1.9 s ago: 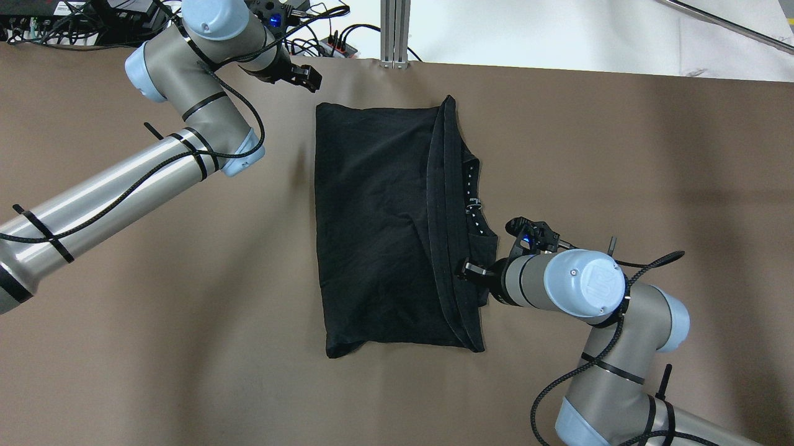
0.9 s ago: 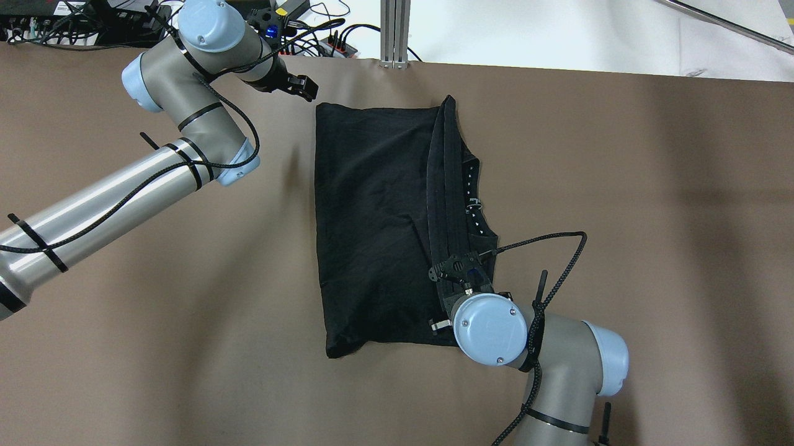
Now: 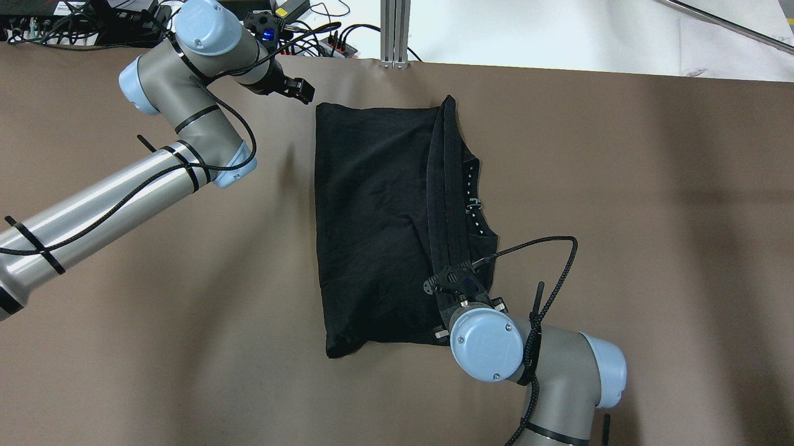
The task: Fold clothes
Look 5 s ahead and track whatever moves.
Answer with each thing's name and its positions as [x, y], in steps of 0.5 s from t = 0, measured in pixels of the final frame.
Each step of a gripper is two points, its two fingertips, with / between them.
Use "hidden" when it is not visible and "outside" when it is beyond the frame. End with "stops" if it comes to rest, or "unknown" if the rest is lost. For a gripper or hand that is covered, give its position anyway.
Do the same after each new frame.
black garment: [399, 227] [399, 227] [399, 227] [399, 227] [399, 227] [404, 231] [416, 239] stops
robot's right gripper: [465, 316]/[469, 314] [487, 320]/[488, 319] [461, 320]/[477, 314] [456, 318]/[472, 313] [464, 310]/[466, 310] [501, 318]/[501, 318] [512, 320]/[519, 318] [477, 307]/[516, 297] [458, 342]/[494, 328] [467, 351]/[485, 338] [474, 342]/[486, 332]

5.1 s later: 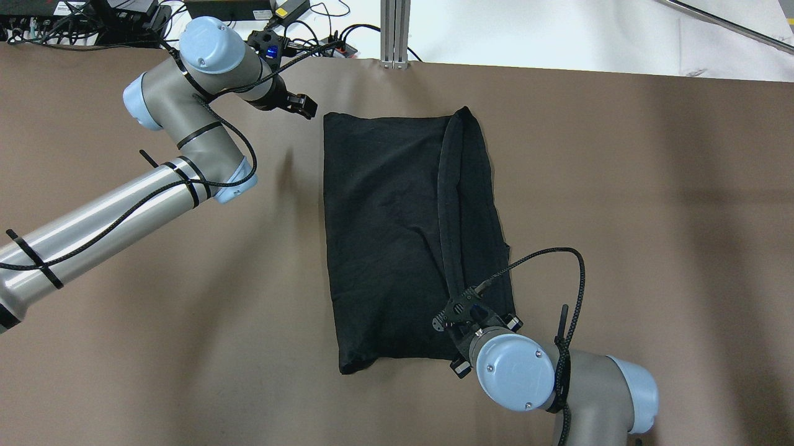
robot's right gripper: [474, 342]/[486, 332] [475, 341]/[485, 332] [484, 324]/[485, 324] [500, 319]/[502, 318] [479, 358]/[504, 338] [483, 357]/[497, 346] [483, 352]/[490, 346] [482, 350]/[489, 344] [486, 344]/[487, 344] [498, 336]/[498, 336] [526, 356]/[527, 355]

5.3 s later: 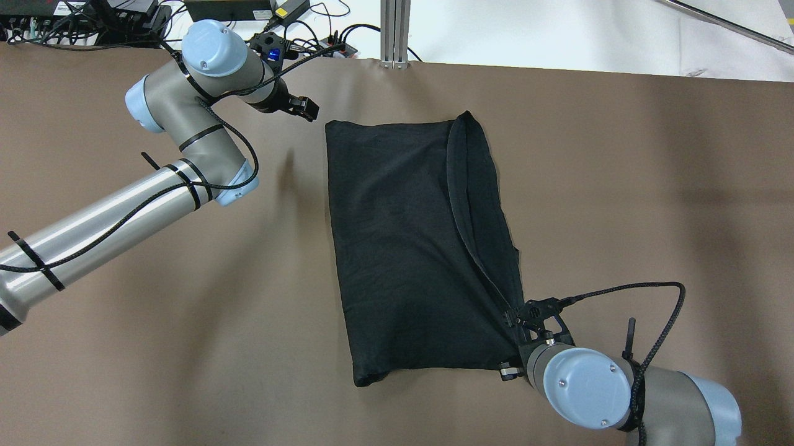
robot's right gripper: [512, 360]/[517, 359] [475, 312]/[517, 304] [473, 280]/[508, 271] [466, 272]/[497, 264] [470, 271]/[496, 265] [482, 269]/[482, 269] [488, 268]/[488, 268] [525, 274]/[525, 274] [521, 267]/[532, 264] [479, 224]/[518, 217] [469, 212]/[508, 205]

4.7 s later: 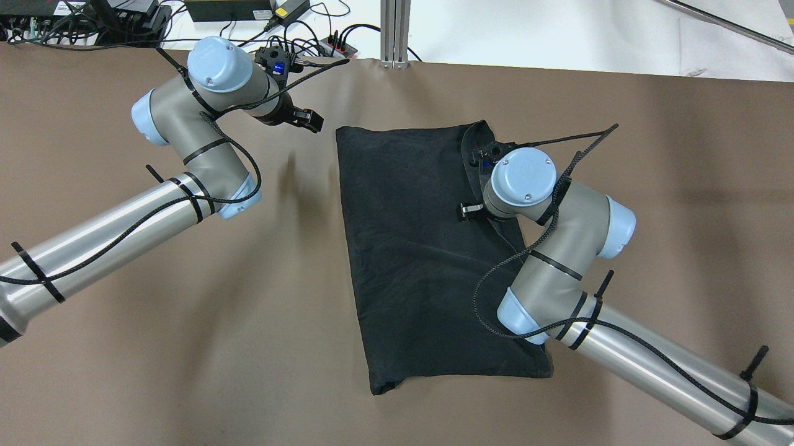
robot's left gripper: [281, 120]/[316, 128] [281, 120]/[316, 128] [281, 121]/[316, 130] [283, 123]/[318, 131] [283, 123]/[319, 132] [283, 123]/[318, 132] [283, 123]/[318, 132] [282, 123]/[318, 132] [293, 134]/[328, 140] [320, 190]/[356, 192] [342, 228]/[372, 228]
robot's right gripper: [471, 215]/[510, 208] [471, 212]/[510, 205] [486, 199]/[525, 193] [532, 184]/[571, 177] [513, 162]/[553, 157] [472, 142]/[512, 142] [470, 156]/[509, 156] [516, 146]/[555, 142] [531, 138]/[570, 133] [522, 138]/[562, 134] [521, 139]/[561, 134]

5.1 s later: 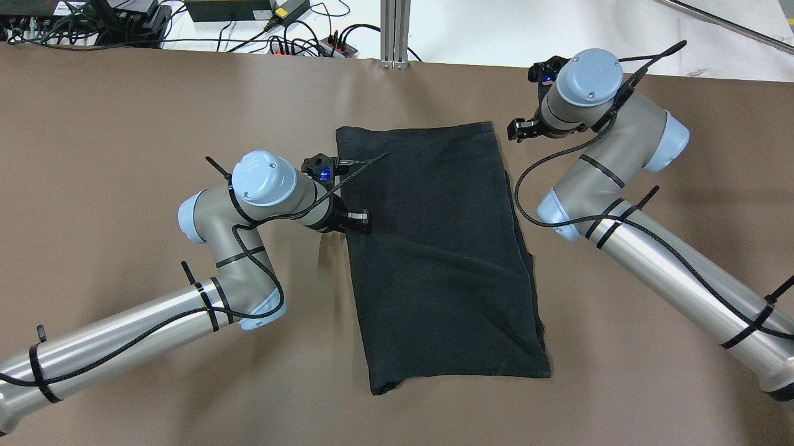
black garment: [438, 256] [437, 255] [430, 253] [388, 241] [366, 235] stops
robot's left gripper: [345, 229]/[371, 229] [359, 226]/[360, 226] [322, 206]/[323, 206] [299, 195]/[300, 195] [291, 180]/[305, 181] [262, 198]/[297, 192] [245, 280]/[281, 265] [247, 332]/[279, 308] [249, 347]/[282, 323] [253, 346]/[283, 324] [273, 338]/[283, 331]
robot's right gripper: [521, 138]/[561, 134] [520, 138]/[560, 134] [519, 139]/[559, 135] [517, 140]/[556, 136] [510, 143]/[550, 146] [471, 187]/[508, 205] [447, 237]/[476, 267] [441, 244]/[468, 277] stops

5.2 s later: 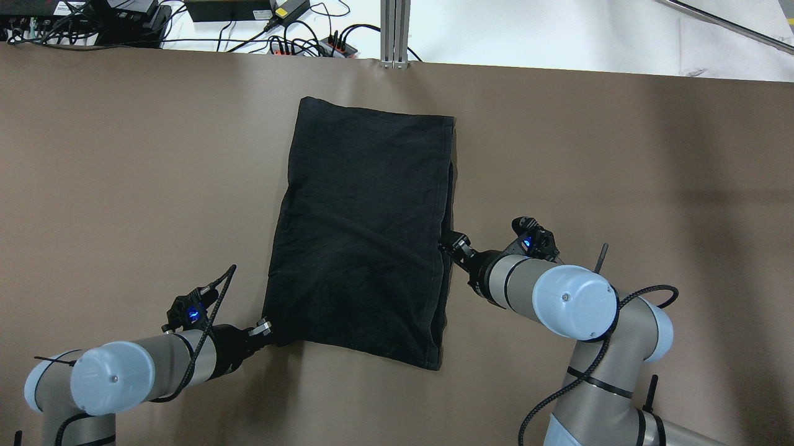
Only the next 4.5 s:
black garment: [365, 234] [365, 234] [365, 234] [365, 234] [365, 234] [365, 233] [365, 232] [371, 247] [387, 283] [401, 299]
robot's left gripper: [276, 337]/[282, 332] [288, 333]/[289, 332] [289, 329]/[291, 328] [290, 328]/[291, 327] [288, 329]/[290, 328] [288, 329]/[289, 328] [289, 329]/[291, 328] [294, 328]/[295, 327] [294, 352]/[295, 351] [302, 299]/[303, 298]
robot's right gripper: [444, 247]/[471, 279] [439, 269]/[467, 299] [432, 300]/[462, 328] [423, 297]/[452, 325] [419, 291]/[443, 317] [411, 289]/[430, 311] [414, 294]/[421, 302] [425, 298]/[427, 300] [434, 358]/[436, 360] [456, 350]/[458, 352]

